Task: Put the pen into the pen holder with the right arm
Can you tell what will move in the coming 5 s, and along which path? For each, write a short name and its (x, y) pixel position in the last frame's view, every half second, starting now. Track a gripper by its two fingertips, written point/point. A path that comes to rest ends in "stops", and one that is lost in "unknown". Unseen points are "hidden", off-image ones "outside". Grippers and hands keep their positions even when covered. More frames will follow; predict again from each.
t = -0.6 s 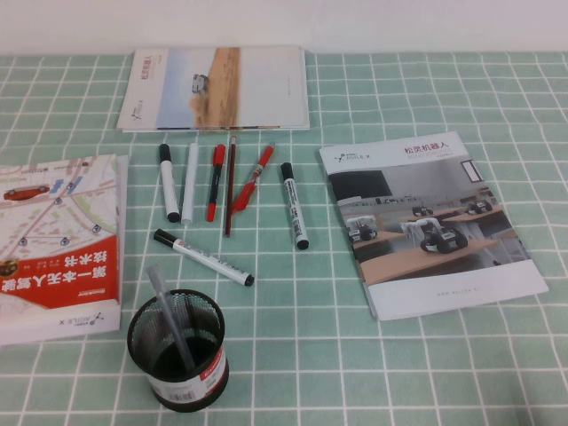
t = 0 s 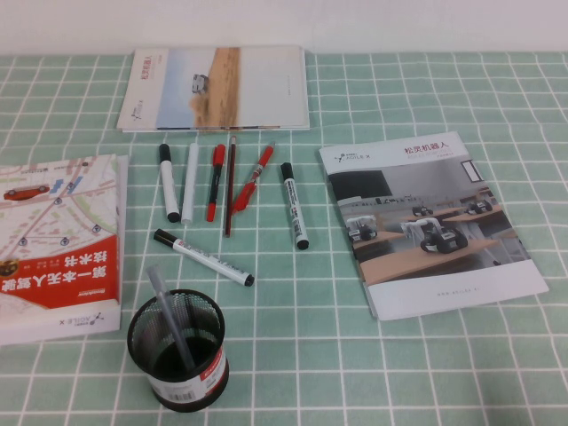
white marker with black cap: (295, 206) (295, 206) (295, 206) (295, 206) (295, 206) (295, 206) (297, 206) (301, 203) (293, 194) (250, 218) (185, 256)
robot's right gripper: outside outside outside (516, 280)/(516, 280) (337, 229)/(337, 229) (284, 202)/(303, 198) (289, 210)/(307, 206) (292, 207)/(301, 204) (304, 204)/(315, 199) (228, 198)/(239, 190) (174, 275)/(182, 264)

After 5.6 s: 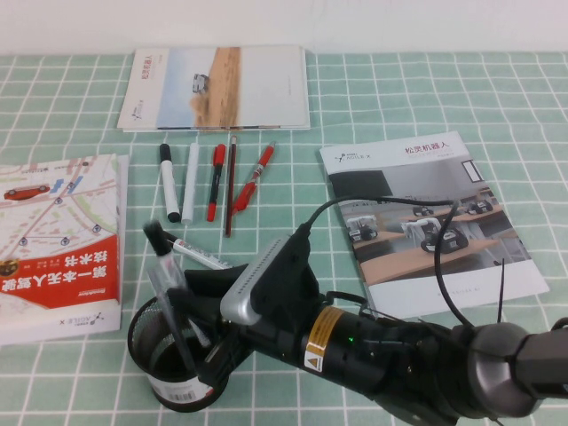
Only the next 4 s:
white marker with black cap: (178, 284) (166, 316) (162, 328) stops
translucent grey pen: (173, 324) (158, 335) (152, 339) stops
robot's right gripper: (174, 295)/(186, 281) (181, 284)/(199, 266) (333, 246)/(333, 246) (488, 361)/(488, 361) (549, 310)/(549, 310) outside outside outside outside

